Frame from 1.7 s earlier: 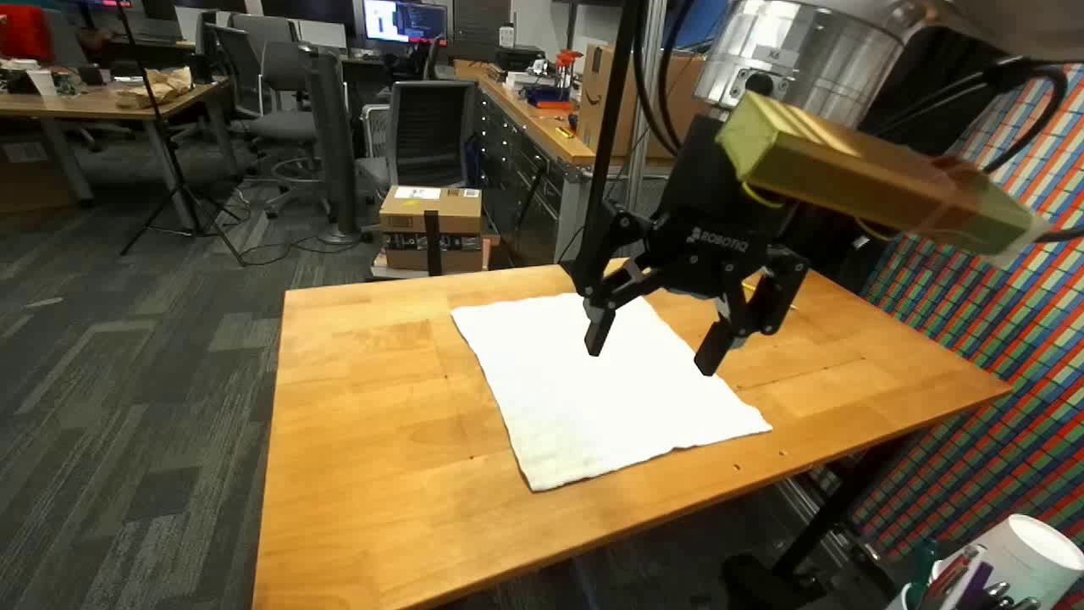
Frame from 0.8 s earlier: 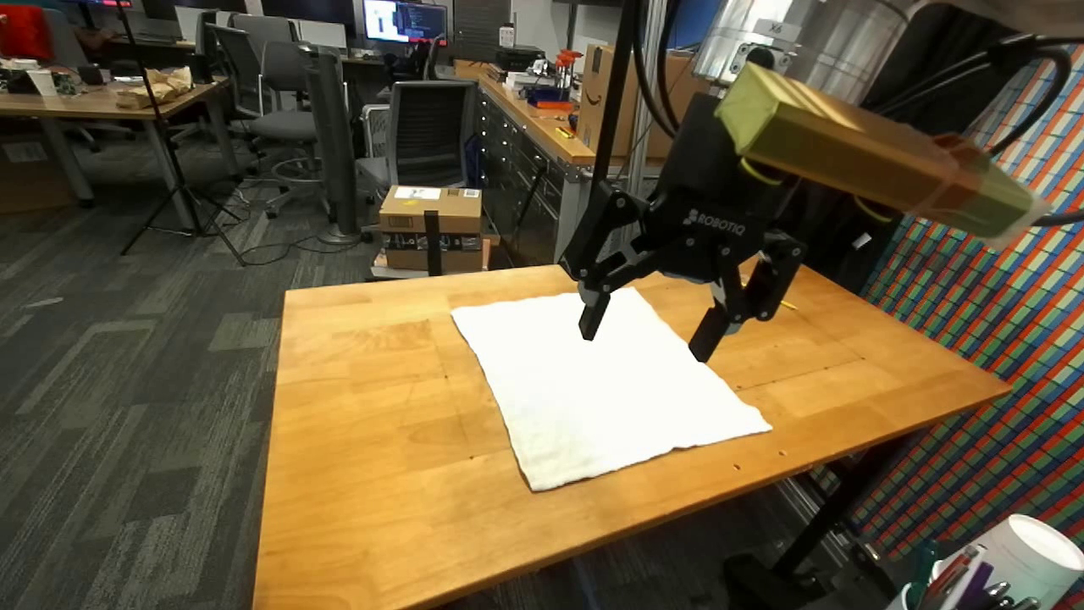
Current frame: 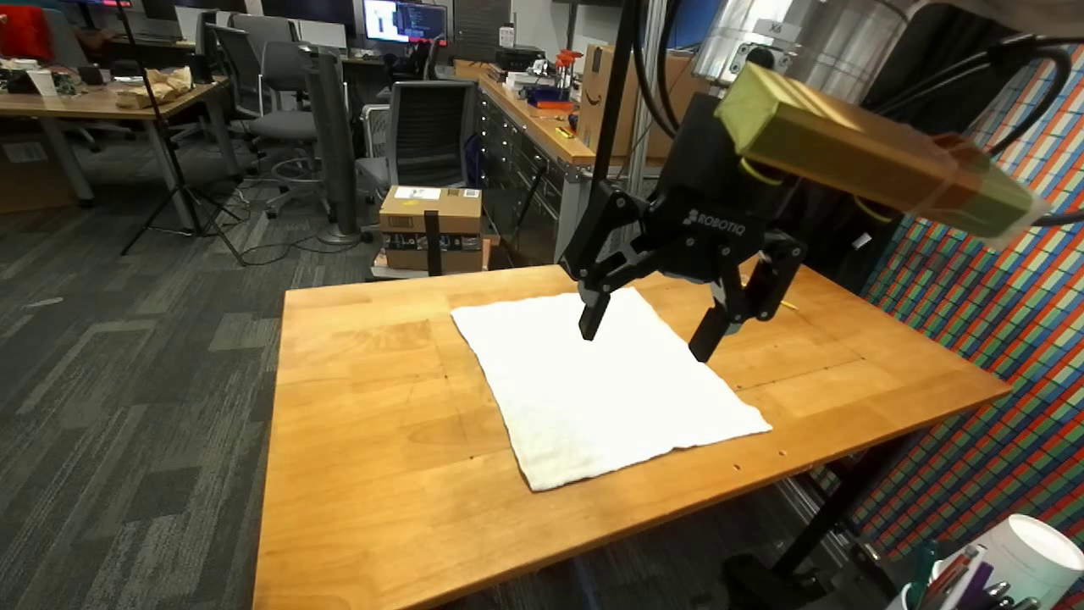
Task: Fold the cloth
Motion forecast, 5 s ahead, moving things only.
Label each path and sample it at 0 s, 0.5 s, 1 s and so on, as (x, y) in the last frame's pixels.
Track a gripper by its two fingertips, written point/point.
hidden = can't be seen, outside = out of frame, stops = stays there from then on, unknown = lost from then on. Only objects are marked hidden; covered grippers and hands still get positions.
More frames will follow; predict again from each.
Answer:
gripper: (695, 351)/(592, 334) (695, 351)/(592, 334) (695, 358)/(593, 342) (706, 350)/(621, 355) (759, 339)/(687, 345) (819, 325)/(757, 328) (819, 335)/(767, 342) (800, 352)/(755, 361) (783, 386)/(740, 395) (771, 420)/(730, 431) (776, 433)/(736, 445)

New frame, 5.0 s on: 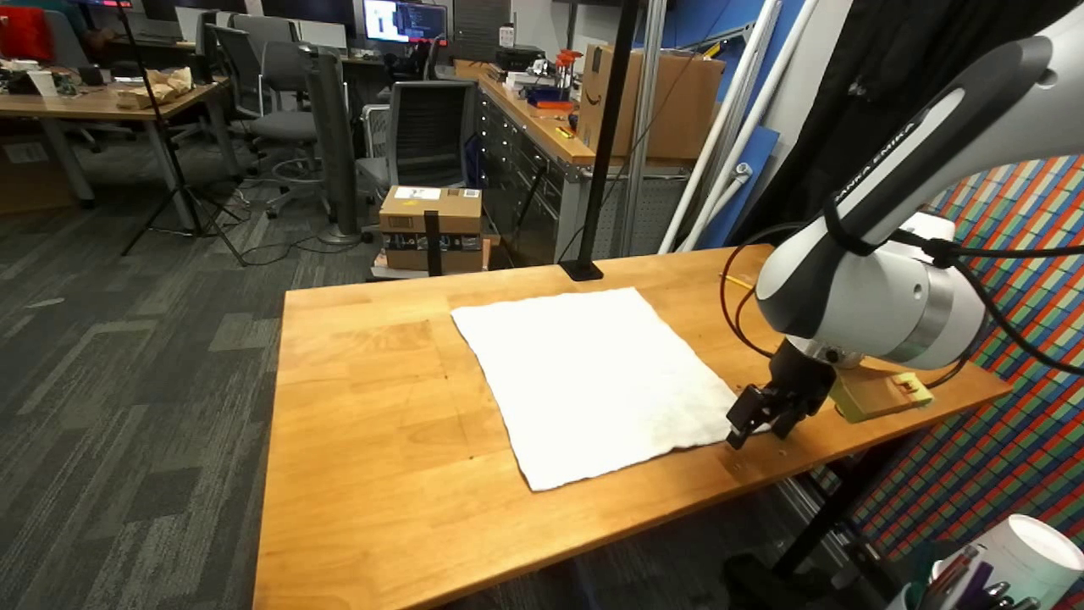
white cloth: (598, 383) (600, 383) (601, 383) (602, 383) (584, 381) (566, 379) (550, 373) (540, 365) (532, 361) (524, 358) (522, 356)
gripper: (776, 433)/(736, 445) (765, 409)/(724, 425) (758, 411)/(733, 420) (725, 437)/(725, 437) (656, 445)/(653, 446) (604, 383)/(602, 384) (537, 317)/(534, 318) (490, 317)/(487, 317) (476, 305)/(473, 305) (464, 307)/(461, 308) (481, 306)/(452, 314)

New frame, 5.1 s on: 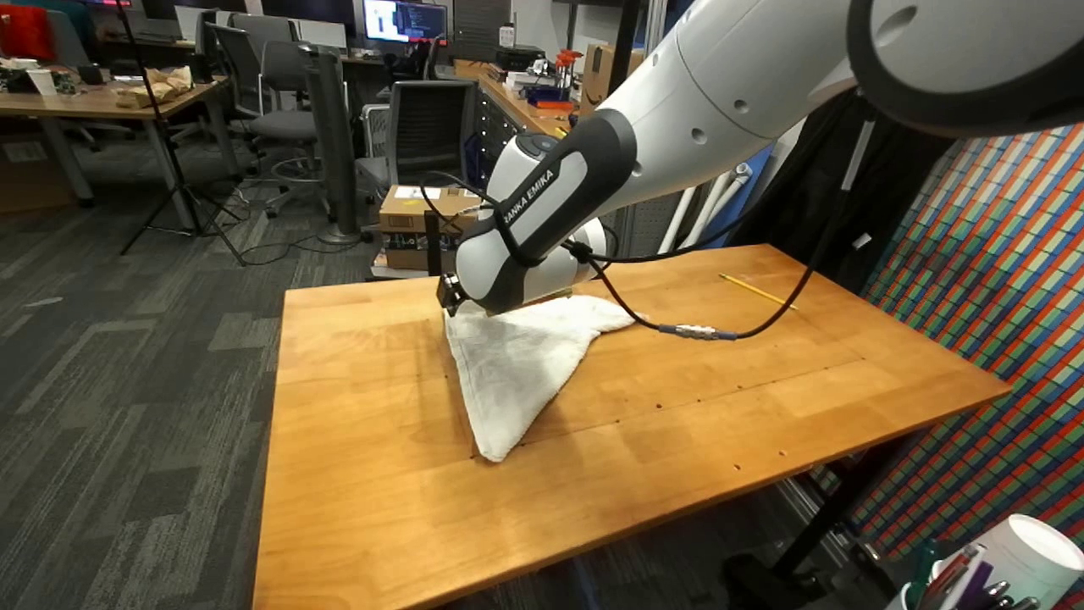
gripper: (487, 304)/(453, 313) (532, 291)/(489, 302) (582, 278)/(541, 290) (621, 280)/(581, 295) (637, 287)/(597, 301) (639, 305)/(601, 319) (626, 312)/(609, 318) (621, 314)/(618, 315) (607, 304)/(604, 305) (571, 271)/(568, 273) (543, 274)/(539, 276)

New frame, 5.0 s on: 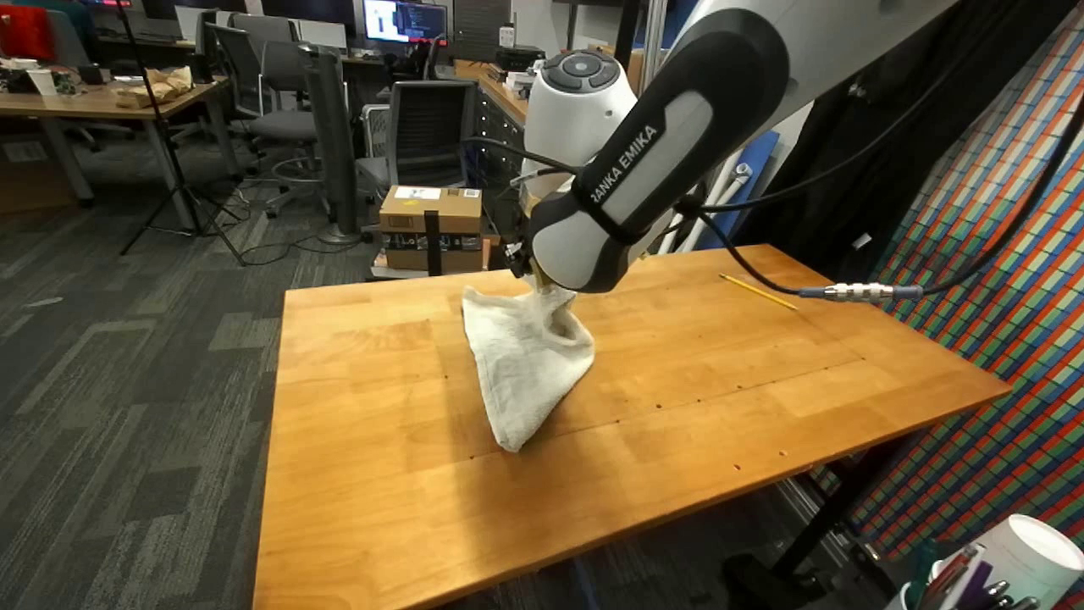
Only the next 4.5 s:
white cloth: (527, 349) (523, 356) (523, 366) (525, 387) (531, 400) stops
gripper: (543, 274)/(539, 276) (533, 295)/(528, 296) (541, 330)/(536, 331) (536, 394)/(530, 396) (564, 430)/(545, 441) (603, 431)/(550, 462) (643, 375)/(578, 397) (727, 288)/(651, 294) (766, 266)/(685, 268) (766, 266)/(686, 269)

